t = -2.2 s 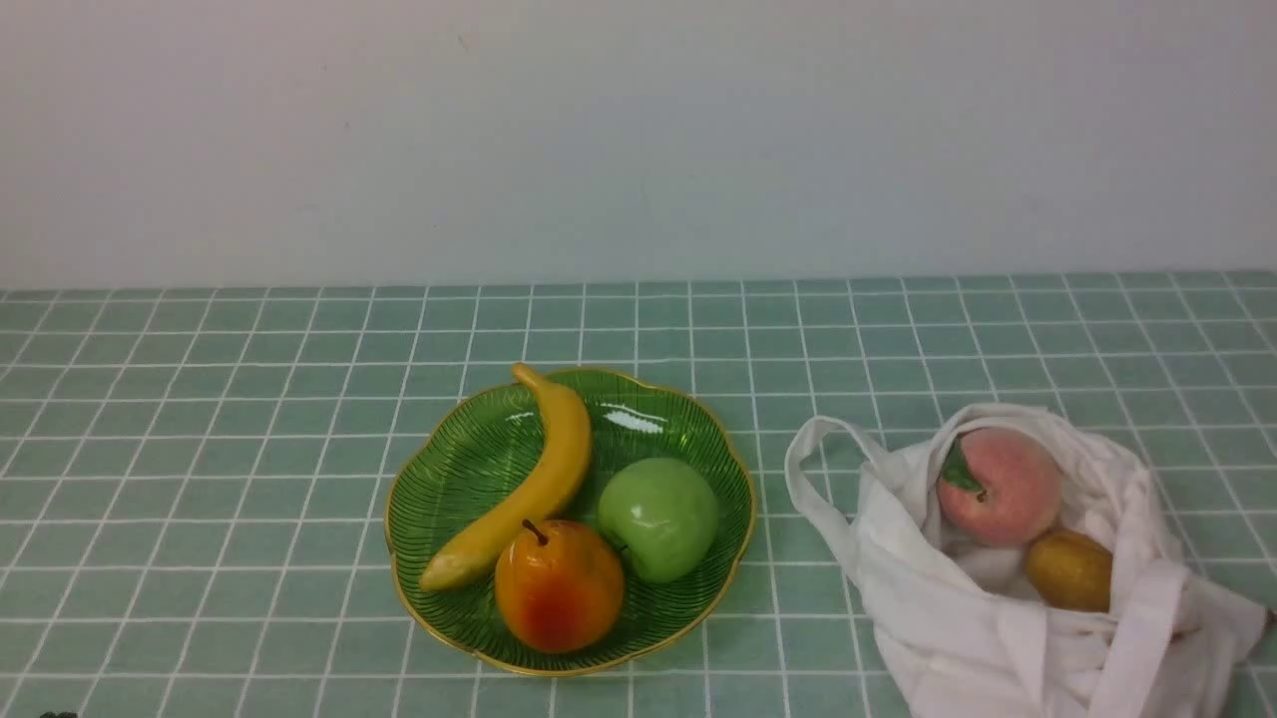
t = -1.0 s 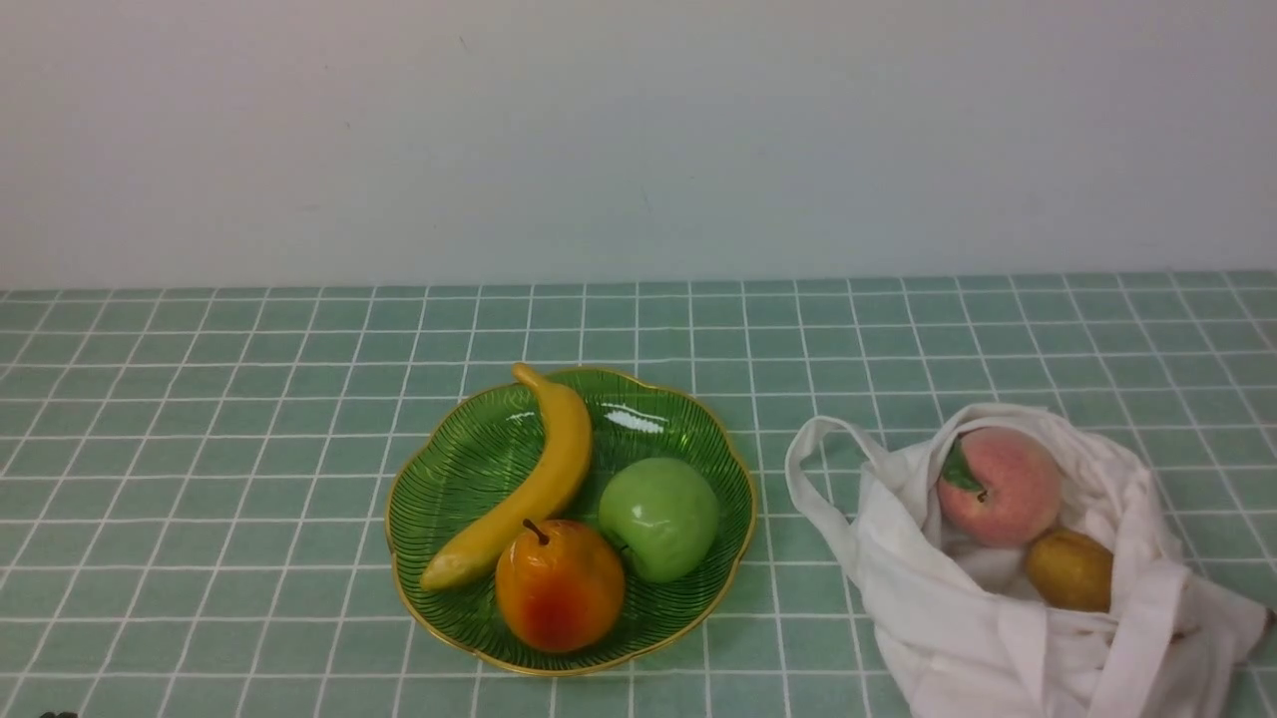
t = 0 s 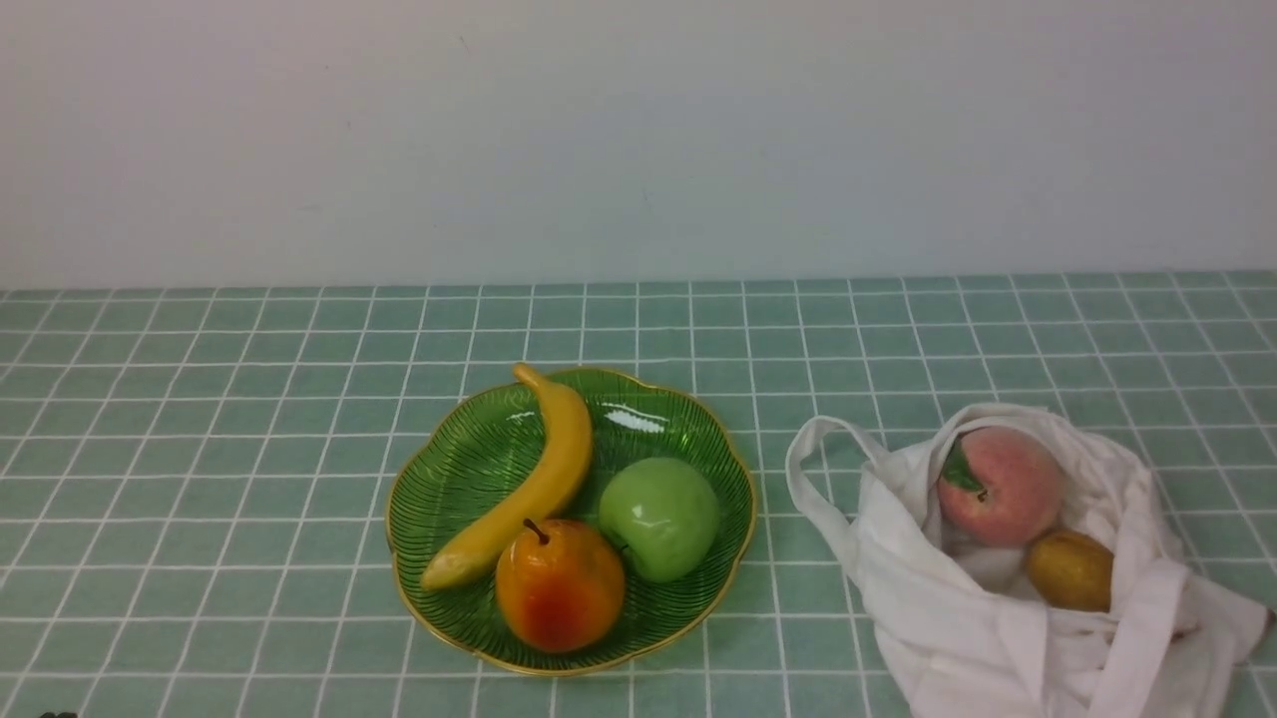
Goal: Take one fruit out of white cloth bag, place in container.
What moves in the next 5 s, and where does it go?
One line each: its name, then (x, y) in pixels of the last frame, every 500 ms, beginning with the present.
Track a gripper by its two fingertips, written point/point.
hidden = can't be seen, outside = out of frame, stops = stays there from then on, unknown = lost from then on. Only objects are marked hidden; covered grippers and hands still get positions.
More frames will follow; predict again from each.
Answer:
pink peach with green leaf: (1000, 487) (1000, 487) (1000, 487) (1000, 487) (999, 518) (997, 557) (996, 596) (996, 608) (996, 613) (996, 617) (1012, 600)
white cloth bag: (1026, 578) (1026, 578) (1026, 578) (1026, 578) (1023, 588) (1021, 600) (1018, 612) stops
brown potato: (1073, 572) (1073, 572) (1073, 572) (1073, 572) (1077, 598) (1082, 630) (1087, 662) (1088, 670) stops
robot's right gripper: outside (1131, 484)/(1135, 483) (1018, 454)/(1088, 444) (953, 477)/(1036, 444) (988, 502)/(1049, 469) (1022, 520)/(1092, 492) (980, 582)/(1049, 565) (966, 626)/(1064, 612) (951, 595)/(1047, 585) (968, 592)/(1057, 582) (978, 616)/(1057, 608)

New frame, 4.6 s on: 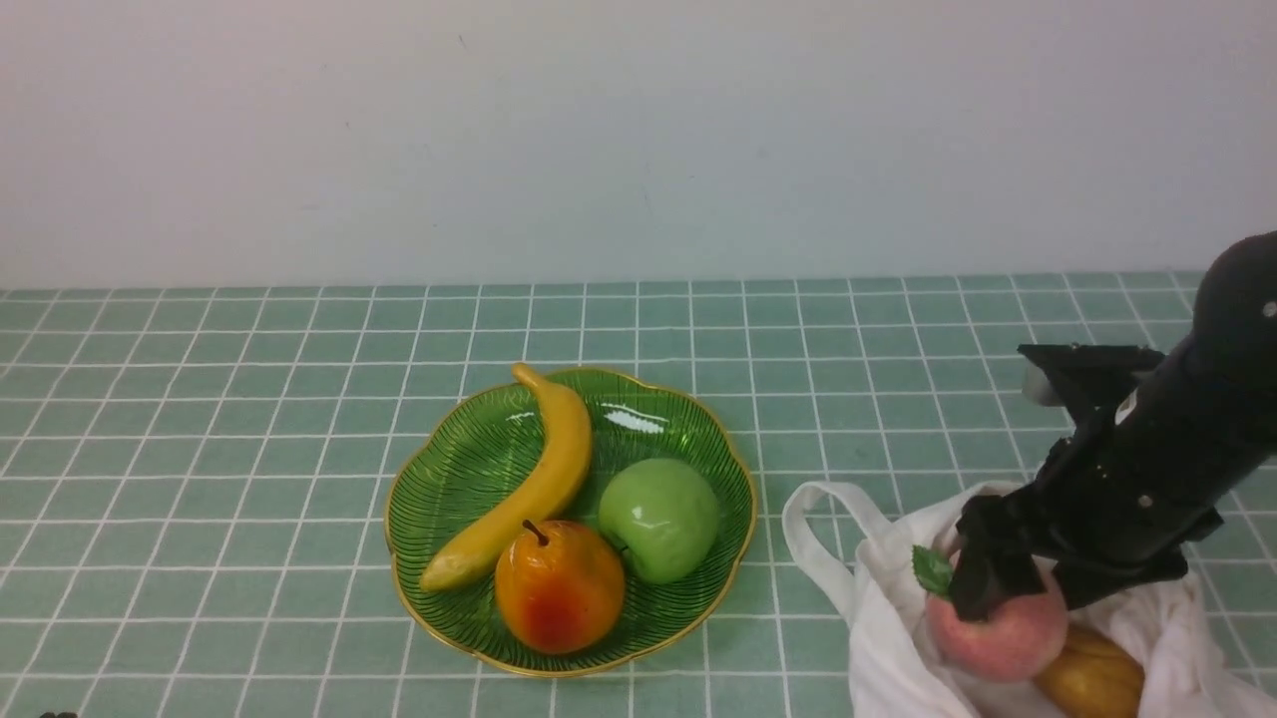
pink peach with green leaf: (996, 618) (1016, 595) (950, 423) (678, 351) (662, 381) (646, 411) (636, 429) stops
robot's right gripper: (967, 602)/(1054, 594) (988, 606)/(1068, 597) (939, 416)/(1014, 414) (663, 349)/(735, 326) (610, 400)/(677, 383) (623, 355)/(700, 334) outside outside outside outside outside

